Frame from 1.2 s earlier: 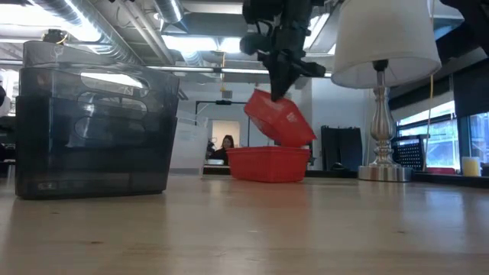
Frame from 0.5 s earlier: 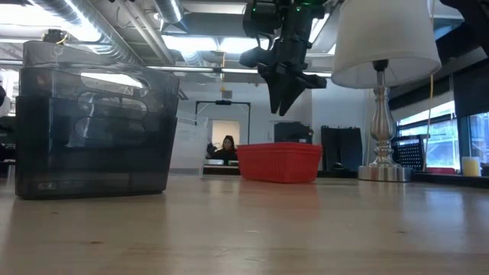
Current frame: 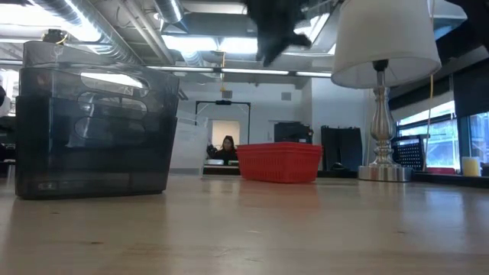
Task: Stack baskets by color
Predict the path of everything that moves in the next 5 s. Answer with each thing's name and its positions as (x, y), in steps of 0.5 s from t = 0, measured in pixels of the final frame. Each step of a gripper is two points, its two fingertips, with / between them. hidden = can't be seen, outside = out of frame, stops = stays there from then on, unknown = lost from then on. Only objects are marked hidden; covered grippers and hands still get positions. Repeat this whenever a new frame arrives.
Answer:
robot's left gripper: outside outside outside outside outside outside (118, 25)/(118, 25) (134, 60)/(134, 60) (136, 73)/(136, 73) stops
robot's right gripper: (258, 64)/(265, 69) (289, 15)/(290, 16) outside outside outside outside outside (402, 34)/(402, 34) (401, 56)/(400, 56) stops

